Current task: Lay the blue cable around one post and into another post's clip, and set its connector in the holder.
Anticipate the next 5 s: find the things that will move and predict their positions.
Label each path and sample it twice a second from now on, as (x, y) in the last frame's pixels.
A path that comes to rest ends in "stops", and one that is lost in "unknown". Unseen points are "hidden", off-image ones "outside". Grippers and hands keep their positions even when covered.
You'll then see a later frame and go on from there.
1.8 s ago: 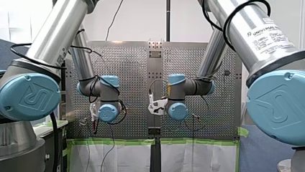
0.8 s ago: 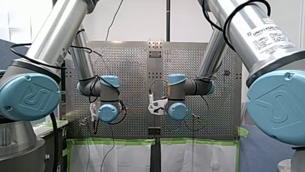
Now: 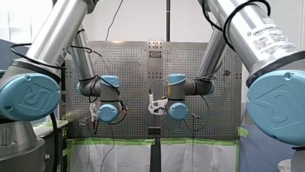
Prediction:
blue cable: (123, 119) (123, 119) (123, 119) (123, 119) (123, 119) (123, 119) (122, 121) (122, 123) (121, 126) (119, 123) (116, 114)
robot's left gripper: (120, 105) (120, 105) (120, 105) (120, 105) (120, 105) (120, 105) (120, 105) (120, 106) (117, 113) (118, 109) (117, 101)
robot's right gripper: (165, 102) (165, 102) (165, 102) (165, 102) (165, 102) (165, 102) (163, 111) (164, 119) (164, 119) (160, 113) (150, 94)

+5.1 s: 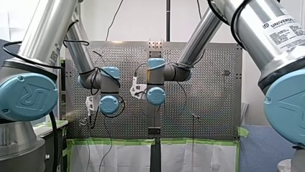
blue cable: (115, 113) (110, 105) (108, 96) (105, 87) (102, 83) (99, 81) (97, 81) (94, 81) (92, 82) (93, 84) (94, 85)
robot's left gripper: (115, 100) (107, 93) (102, 79) (96, 62) (94, 51) (92, 47) (88, 40) (83, 40) (85, 46) (83, 50) (84, 53)
robot's right gripper: (151, 90) (164, 80) (173, 66) (168, 54) (161, 48) (153, 47) (150, 44) (147, 43) (145, 43) (144, 46) (144, 51)

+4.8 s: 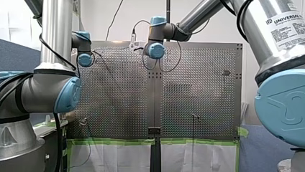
blue cable: (93, 85) (94, 86) (95, 88) (96, 89) (97, 89) (99, 90) (102, 90) (105, 90) (109, 89) (113, 89) (115, 89)
robot's left gripper: (84, 53) (86, 59) (87, 60) (90, 64) stops
robot's right gripper: (144, 47) (145, 57) (148, 68) (154, 75) (155, 76) (158, 81) (166, 87) (178, 94) (195, 100) (211, 108) (218, 111)

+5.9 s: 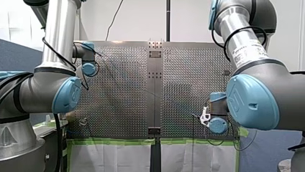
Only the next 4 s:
blue cable: (119, 90) (120, 90) (122, 90) (123, 91) (124, 91) (126, 92) (127, 92) (129, 92) (130, 93)
robot's right gripper: (224, 120) (223, 116) (223, 124) (222, 122) (219, 126) (218, 124) (223, 124) (220, 127) (224, 132)

